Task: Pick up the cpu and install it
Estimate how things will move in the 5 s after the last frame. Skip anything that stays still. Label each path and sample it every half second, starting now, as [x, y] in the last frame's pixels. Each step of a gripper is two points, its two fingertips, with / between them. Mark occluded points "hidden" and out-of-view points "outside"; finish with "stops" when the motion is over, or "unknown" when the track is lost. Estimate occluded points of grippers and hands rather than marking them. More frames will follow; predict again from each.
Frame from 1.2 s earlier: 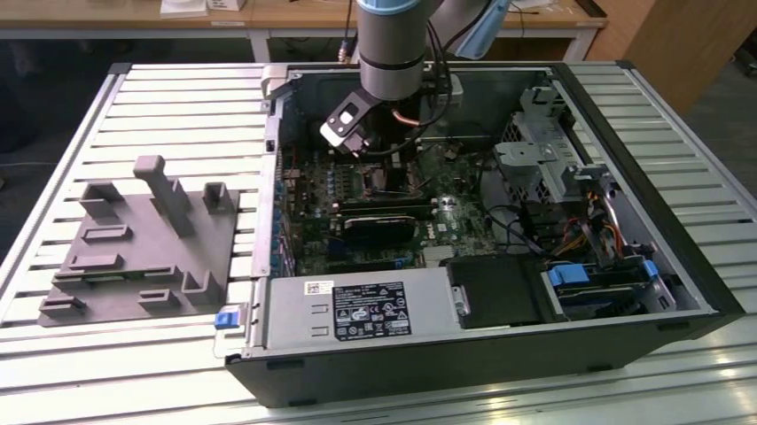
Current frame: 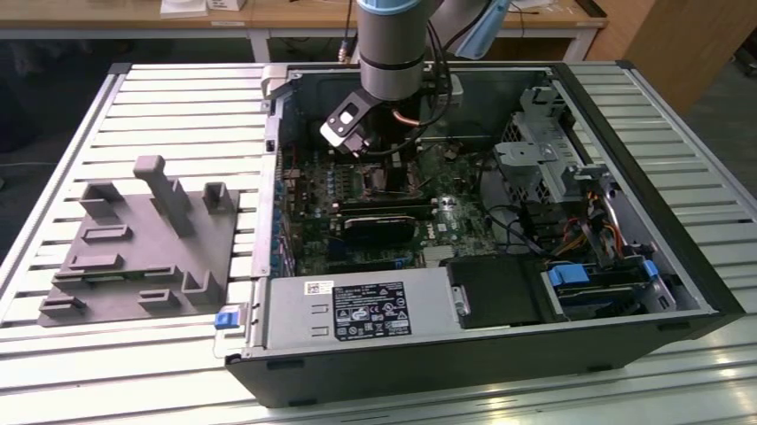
gripper: [393, 197]/[389, 173] [393, 196]/[389, 172] [393, 192]/[389, 172] [392, 187]/[390, 175] [392, 182]/[391, 178] [392, 179]/[391, 179] [392, 178]/[392, 178] [392, 178]/[392, 177] [392, 176]/[392, 175] [392, 173]/[392, 173] [393, 169]/[393, 169]

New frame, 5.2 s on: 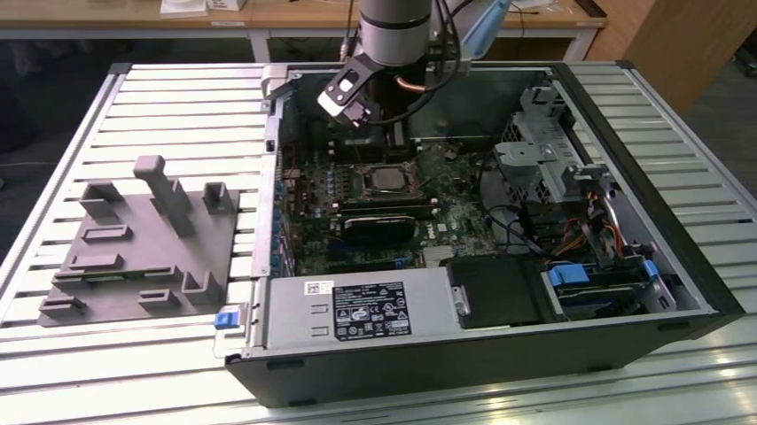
gripper: [393, 166]/[393, 166] [394, 156]/[394, 156] [395, 151]/[395, 151] [396, 154]/[396, 154] [404, 154]/[404, 154] [408, 154]/[408, 154] [409, 155]/[409, 154] [413, 155]/[413, 155] [418, 155]/[418, 154] [423, 154]/[422, 154] [427, 155]/[427, 155]

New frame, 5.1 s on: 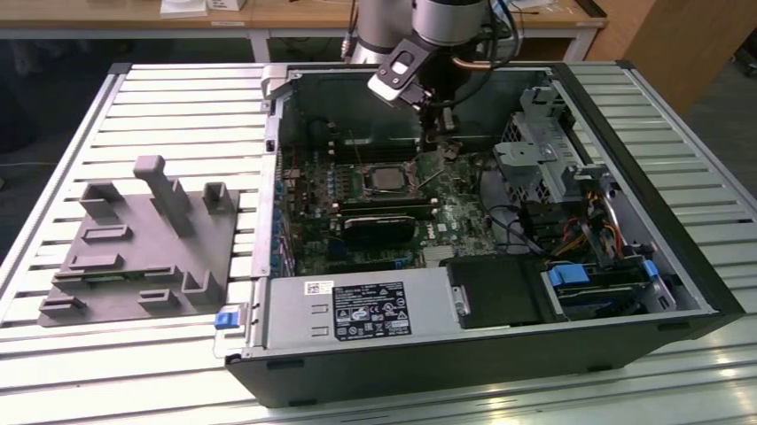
gripper: [428, 155]/[428, 155] [430, 156]/[430, 156] [433, 157]/[433, 157] [437, 157]/[436, 157] [439, 157]/[439, 157] [442, 157]/[442, 157] [446, 157]/[446, 156] [449, 156]/[449, 156] stops

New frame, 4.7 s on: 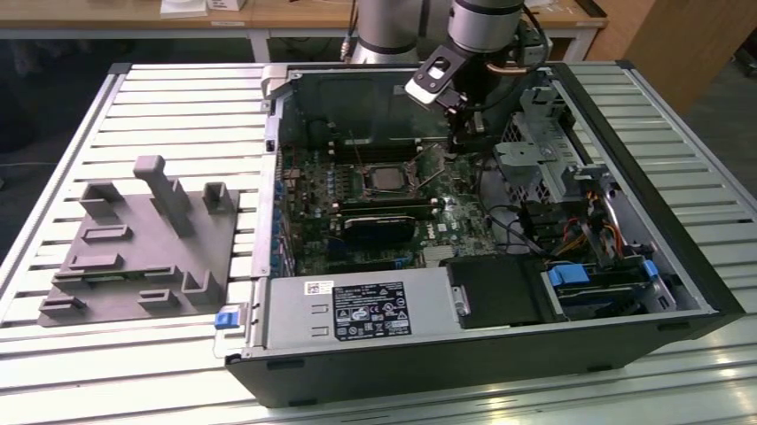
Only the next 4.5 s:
metal CPU socket load plate: [429, 164] [429, 164] [429, 164] [428, 164] [424, 163] [421, 163] [417, 162] [410, 166] [401, 170] [393, 175]
gripper: [453, 155]/[453, 155] [453, 157]/[453, 157] [452, 160]/[452, 160] [447, 160]/[447, 160] [441, 161]/[441, 161] [435, 161]/[435, 161] [429, 162]/[429, 162] [423, 163]/[423, 162] [419, 163]/[419, 163] [415, 164]/[415, 164]

